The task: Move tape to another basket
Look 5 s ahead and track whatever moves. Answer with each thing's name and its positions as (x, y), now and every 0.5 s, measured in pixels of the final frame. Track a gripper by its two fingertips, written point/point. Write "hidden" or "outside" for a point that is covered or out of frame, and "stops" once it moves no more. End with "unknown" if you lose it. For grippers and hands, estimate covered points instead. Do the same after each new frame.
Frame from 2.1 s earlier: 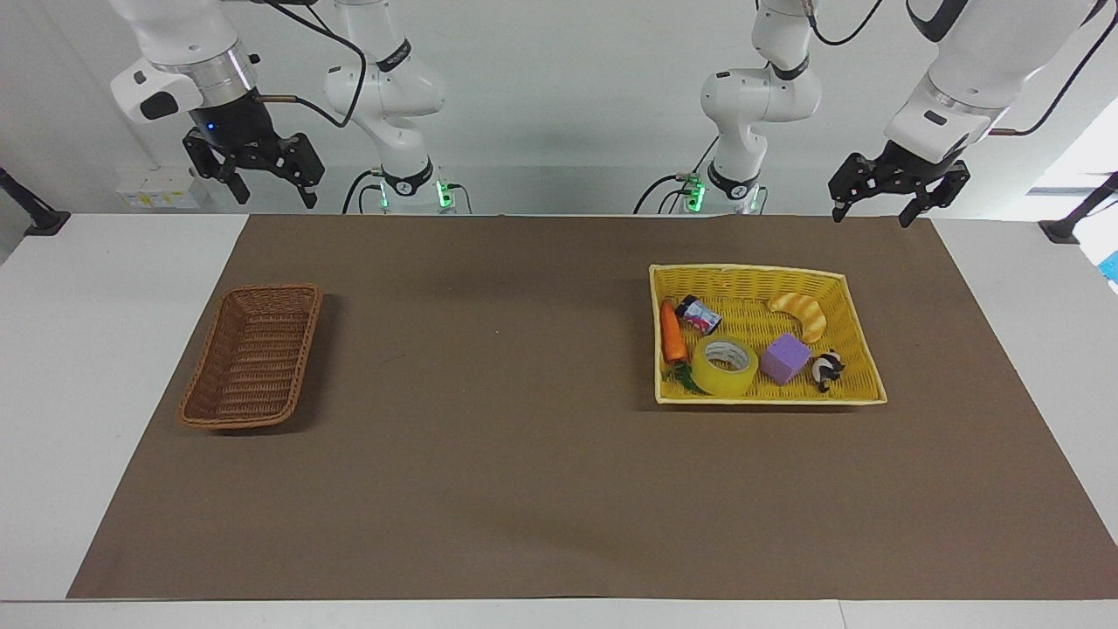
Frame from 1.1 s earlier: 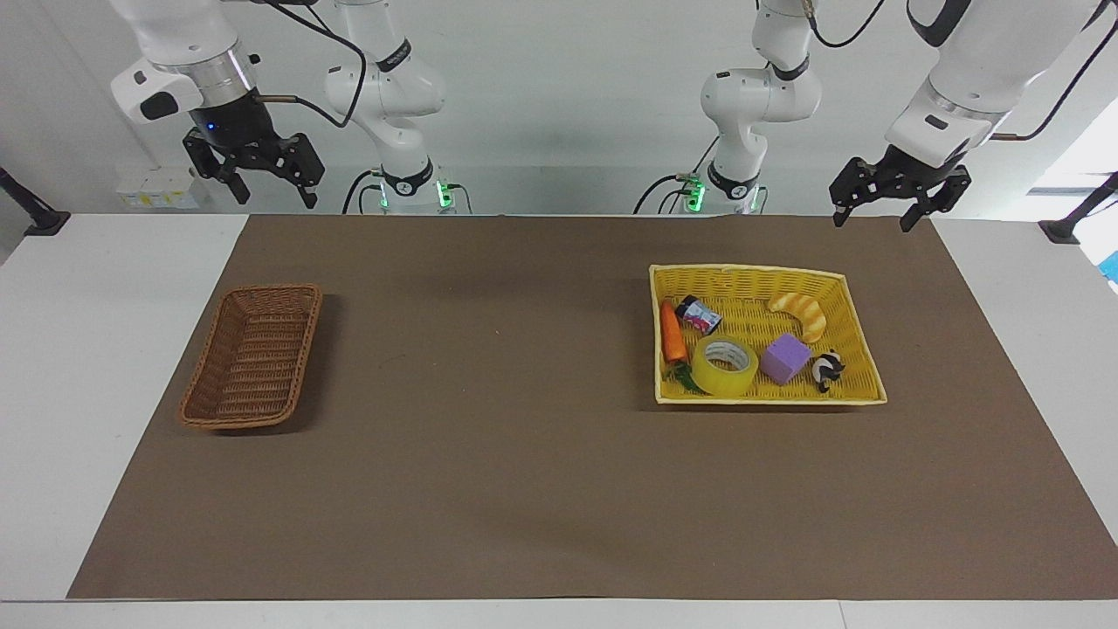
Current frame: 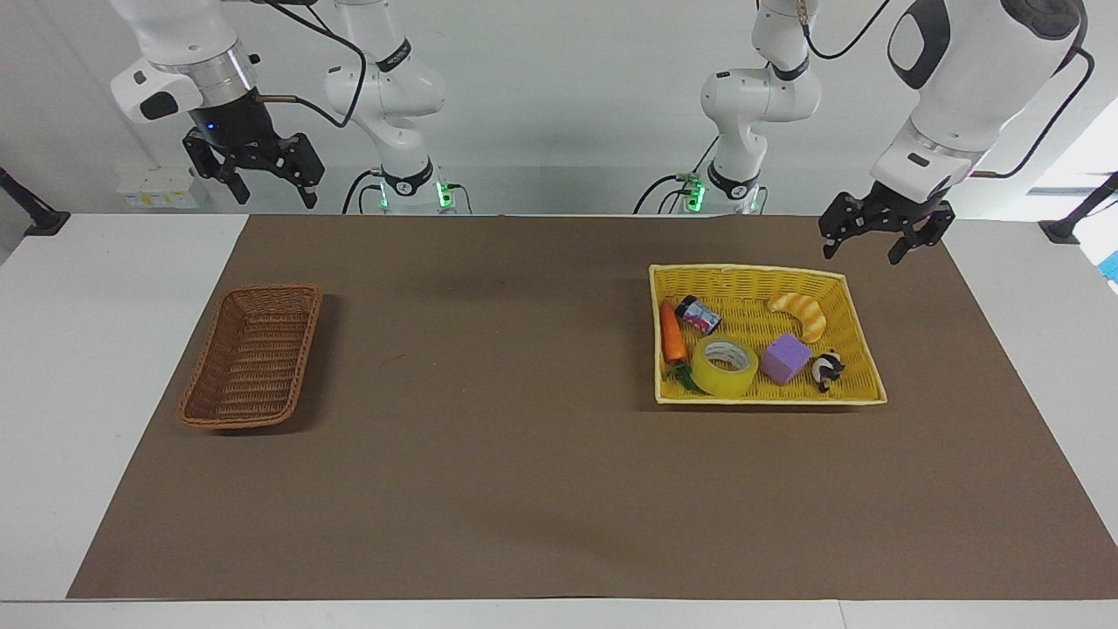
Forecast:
yellow tape roll: (723, 367) (723, 367) (723, 367) (723, 367) (721, 367) (722, 365) (727, 359) (735, 352) (723, 329) (653, 291) (543, 257)
robot's left gripper: (812, 277)/(870, 285) (780, 312)/(834, 321) (733, 342)/(777, 352) (725, 361)/(757, 369) (728, 368)/(752, 373) (735, 368)/(747, 371) (747, 358)/(752, 359) (752, 352)/(757, 353) (743, 325)/(747, 326) (658, 286)/(663, 287) (558, 255)/(563, 256)

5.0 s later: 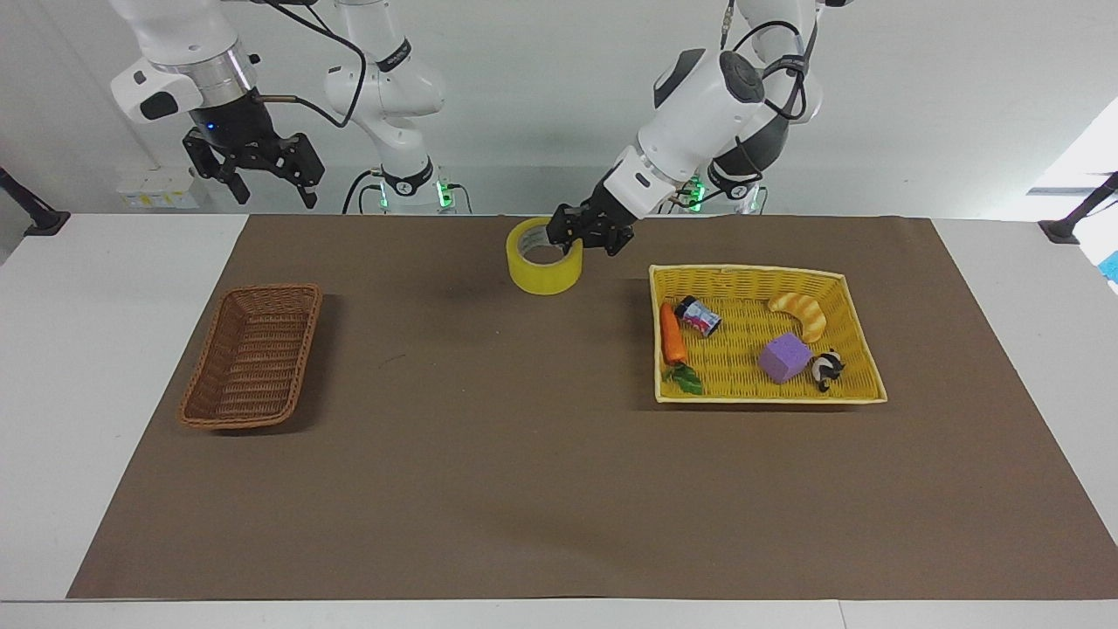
yellow tape roll: (543, 257) (508, 227) (508, 227) (509, 226) (509, 222) (504, 217) (498, 210) (496, 208) (491, 213) (426, 236) (330, 292)
robot's left gripper: (558, 255)/(563, 256) (525, 227)/(530, 229) (526, 227)/(530, 229) (527, 226)/(532, 227) (526, 224)/(531, 225) (523, 218)/(528, 219) (514, 210)/(519, 212) (508, 205)/(518, 210) (518, 160)/(559, 179) (600, 202)/(641, 208) (707, 247)/(752, 243)
robot's right gripper: (252, 199)/(314, 203) (252, 199)/(314, 203) (248, 196)/(309, 201) (336, 196)/(397, 187) (432, 215)/(484, 188) (446, 242)/(492, 208) (464, 244)/(492, 221) (472, 239)/(485, 228) (463, 245)/(476, 235) (404, 262)/(417, 253) (308, 308)/(321, 303)

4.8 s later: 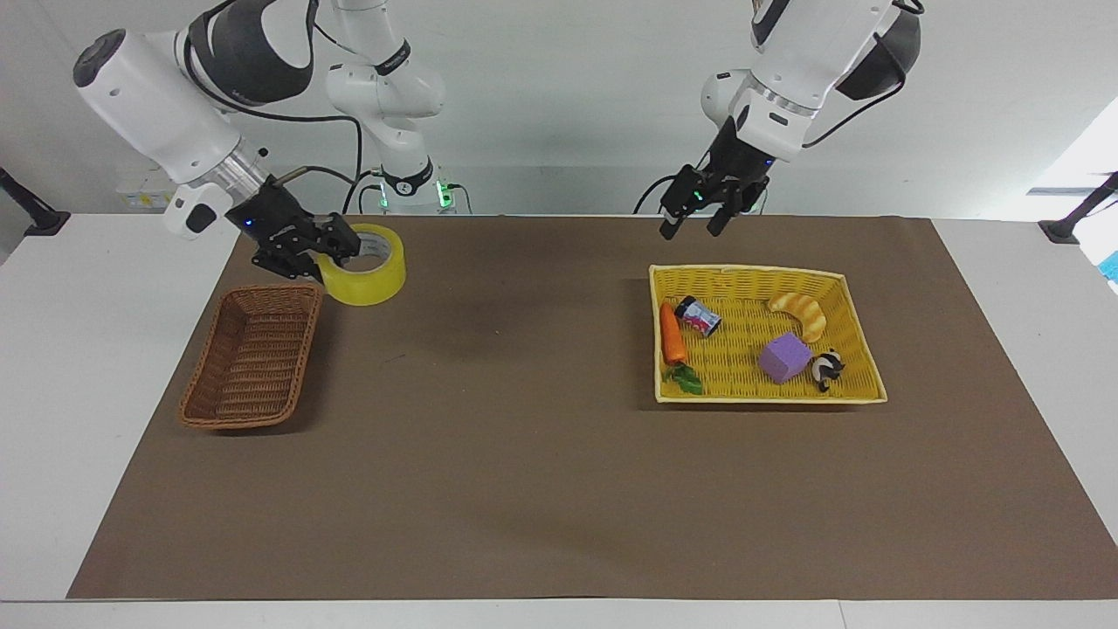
yellow tape roll: (362, 264) (288, 330) (269, 330) (254, 348) (255, 360) stops
robot's left gripper: (665, 234)/(707, 231) (773, 255)/(825, 253) (852, 231)/(916, 231) (863, 225)/(926, 224) (858, 223)/(920, 222) (858, 219)/(921, 220) (860, 215)/(924, 217) (857, 213)/(921, 216) (862, 206)/(926, 210) stops
robot's right gripper: (340, 282)/(354, 276) (270, 343)/(283, 338) (238, 347)/(250, 343) (240, 362)/(252, 358) (229, 369)/(259, 358) (214, 373)/(262, 361) (258, 334)/(311, 336) (300, 284)/(354, 292) (232, 202)/(288, 213) (251, 185)/(307, 196) (254, 189)/(314, 196)

